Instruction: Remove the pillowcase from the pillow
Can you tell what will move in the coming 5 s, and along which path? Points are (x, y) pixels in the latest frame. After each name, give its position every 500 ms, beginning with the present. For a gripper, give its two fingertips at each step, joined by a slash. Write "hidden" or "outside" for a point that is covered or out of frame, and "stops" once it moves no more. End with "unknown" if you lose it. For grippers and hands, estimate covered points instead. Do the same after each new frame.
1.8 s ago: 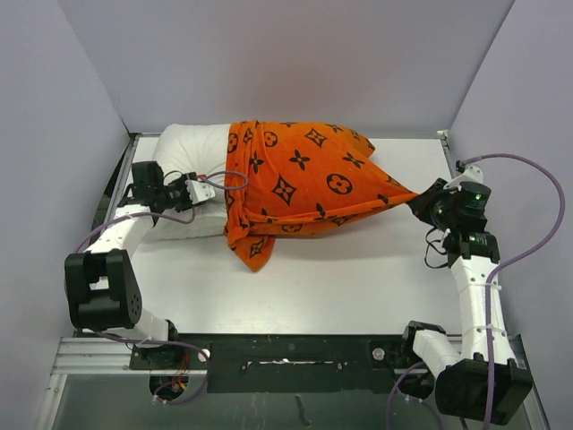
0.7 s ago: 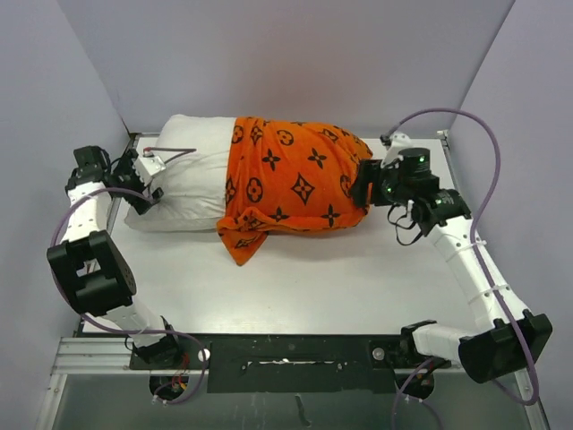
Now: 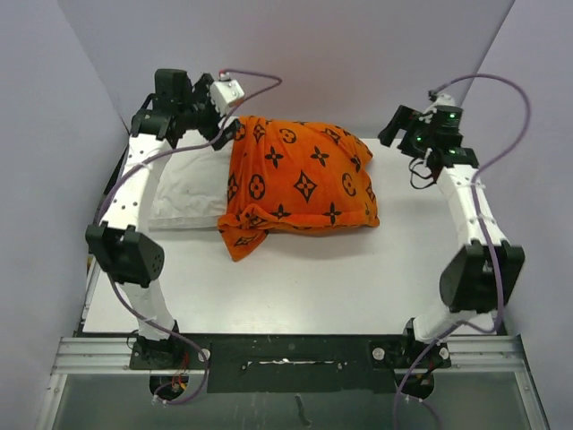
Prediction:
white pillow: (250, 174) (239, 189) (228, 205) (224, 212) (225, 213) (229, 212) (230, 211) (227, 209) (227, 208) (230, 203) (236, 198)
orange patterned pillowcase: (297, 179) (278, 199) (259, 219) (248, 229) (249, 228) (260, 223) (260, 219) (246, 215) (249, 214) (256, 208) (268, 198)
robot's left gripper: (217, 108)/(235, 137) (206, 123)/(228, 140) (207, 141)/(225, 158) (209, 153)/(220, 169) (209, 164)/(214, 172) (198, 170)/(204, 178) (182, 171)/(188, 178) (175, 170)/(182, 177) (176, 170)/(183, 176) (177, 171)/(184, 178) (181, 178)/(187, 185)
robot's right gripper: (379, 136)/(407, 145) (302, 197)/(327, 197) (343, 219)/(369, 224) (328, 245)/(350, 248) (334, 224)/(336, 224) (385, 213)/(387, 214) (414, 195)/(417, 197) (362, 225)/(388, 225) (293, 301)/(314, 274) (308, 269)/(311, 267) (381, 228)/(385, 228)

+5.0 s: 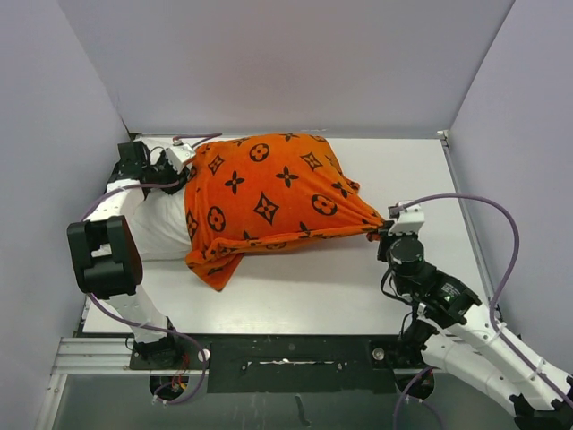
white pillow: (236, 198) (234, 202) (232, 206) (229, 204) (224, 195) (218, 185) (185, 175) (185, 176) (186, 177) (198, 178) (204, 179)
orange patterned pillowcase: (269, 197) (273, 199) (276, 201) (277, 198) (275, 188) (273, 178) (219, 175) (221, 176) (224, 177) (239, 176) (250, 178)
robot's left gripper: (181, 178)/(187, 185) (161, 158)/(180, 179) (178, 210)/(184, 241) (196, 214)/(198, 234) (185, 212)/(187, 221) (175, 198)/(178, 207) (134, 188)/(137, 196) (142, 186)/(146, 195) (142, 187)/(146, 196) (153, 189)/(157, 198) (146, 170)/(163, 194)
robot's right gripper: (383, 228)/(387, 228) (385, 223)/(389, 223) (383, 222)/(386, 221) (381, 219)/(385, 219) (418, 212)/(421, 213) (432, 183)/(435, 184) (458, 163)/(475, 168) (287, 236)/(304, 213) (285, 213)/(286, 211) (333, 205)/(335, 204) (350, 224)/(362, 219)

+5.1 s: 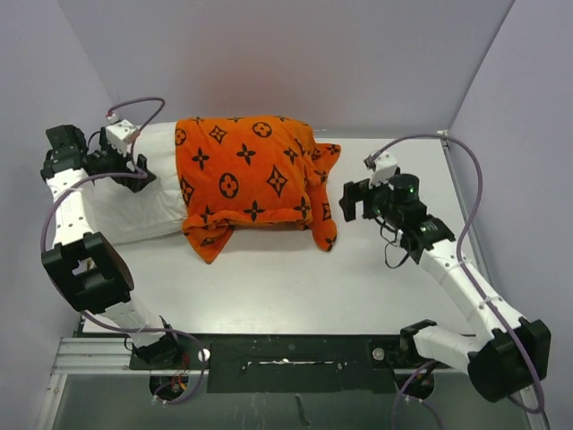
white pillow: (202, 177) (203, 177) (232, 168) (257, 172) (272, 190) (270, 190) (276, 191) (280, 192) (281, 190) (290, 174) (271, 149)
orange patterned pillowcase: (252, 177) (255, 177) (281, 172) (304, 172) (329, 171) (335, 173) (350, 177) (360, 180) (357, 179) (353, 178) (347, 180)
robot's left gripper: (133, 159)/(155, 177) (99, 197)/(123, 197) (157, 182)/(170, 175) (193, 189)/(194, 189) (210, 226)/(211, 226) (199, 227)/(200, 228) (169, 228)/(171, 228) (186, 234)/(195, 264) (223, 257)/(212, 287) (227, 216)/(226, 218) (227, 129)/(229, 132)
robot's right gripper: (339, 203)/(369, 191) (254, 203)/(274, 177) (285, 213)/(303, 200) (283, 204)/(309, 184) (250, 185)/(269, 165) (271, 171)/(287, 154) (326, 155)/(330, 153) (328, 164)/(331, 162) (327, 165)/(330, 165) (321, 162)/(331, 159) (317, 191)/(344, 174)

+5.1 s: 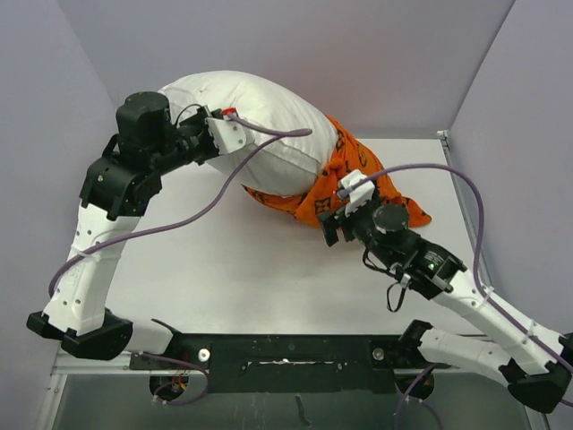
white pillow: (263, 142) (263, 142) (262, 142) (267, 146) (285, 152) (283, 152) (256, 150) (232, 148) (215, 145) (214, 145) (238, 149)
orange patterned pillowcase: (345, 181) (357, 183) (356, 178) (358, 165) (375, 164) (377, 167) (348, 170) (315, 160) (287, 151) (285, 150) (328, 154)
robot's left gripper: (229, 124)/(230, 127) (270, 120)/(271, 124) (263, 124)/(265, 128) (257, 121)/(258, 125) (260, 119)/(261, 124) (254, 119)/(256, 123) (222, 96)/(225, 100) (119, 111)/(123, 113) (125, 97)/(128, 100) (124, 96)/(127, 98) (131, 92)/(134, 95)
robot's right gripper: (317, 216)/(345, 195) (295, 235)/(318, 210) (313, 198)/(343, 192) (349, 181)/(352, 181) (396, 191)/(399, 191) (386, 193)/(410, 194) (390, 195)/(424, 200) (381, 192)/(410, 189) (322, 160)/(341, 142) (328, 173)/(329, 172) (416, 155)/(418, 156)

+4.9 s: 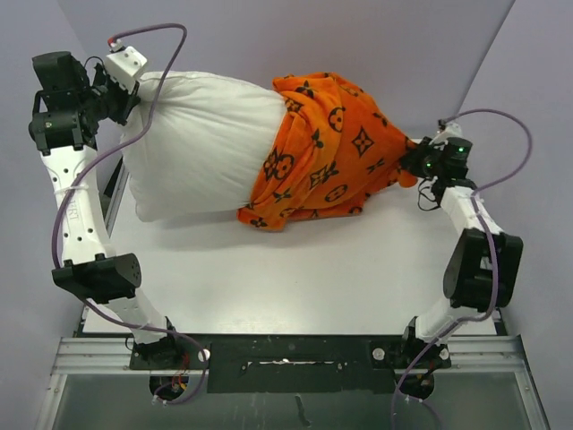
white pillow: (238, 147) (235, 161) (240, 190) (252, 183) (257, 172) (258, 165) (258, 164) (256, 167) (255, 165) (252, 163) (246, 161)
orange patterned pillowcase: (328, 152) (331, 165) (324, 196) (328, 186) (323, 177) (315, 171) (315, 170) (315, 172) (327, 171) (334, 171) (335, 173)
robot's left gripper: (131, 94)/(134, 96) (115, 113)/(118, 116) (132, 145)/(135, 148) (131, 82)/(161, 112) (201, 210)/(206, 241) (181, 186)/(191, 217) (147, 168)/(165, 196) (173, 194)/(174, 196) (174, 198)/(175, 199) (161, 188)/(162, 189) (139, 158)/(159, 177)
robot's right gripper: (403, 159)/(405, 159) (431, 173)/(433, 174) (424, 208)/(425, 209) (416, 190)/(419, 191) (389, 174)/(421, 179) (349, 231)/(381, 219) (350, 247)/(376, 229) (365, 233)/(370, 231) (414, 212)/(416, 213) (442, 213)/(444, 214) (423, 201)/(425, 202)

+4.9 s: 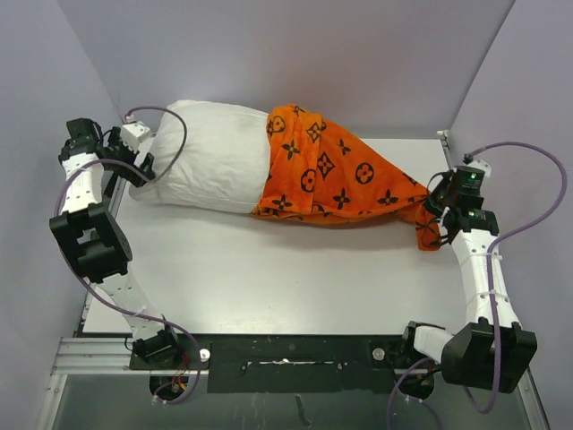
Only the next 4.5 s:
white pillow: (246, 161) (246, 162) (246, 162) (238, 153) (215, 149) (203, 148) (199, 152) (201, 161) (227, 183) (253, 206)
orange patterned pillowcase: (335, 173) (335, 176) (333, 177) (329, 165) (324, 160) (333, 157) (371, 167) (448, 209) (437, 207) (425, 206)
robot's left gripper: (135, 159)/(155, 177) (230, 170)/(234, 204) (246, 180)/(243, 211) (237, 169)/(237, 171) (199, 148)/(200, 150) (178, 152)/(179, 153) (164, 155)/(165, 156) (192, 161)/(193, 162) (262, 170)/(275, 197) (160, 151)/(186, 167)
robot's right gripper: (428, 200)/(431, 201) (419, 219)/(421, 220) (413, 217)/(416, 218) (429, 198)/(432, 199) (441, 179)/(443, 180) (456, 166)/(458, 168) (499, 156)/(501, 158) (479, 166)/(481, 168) (378, 176)/(409, 186) (396, 216)/(431, 224)

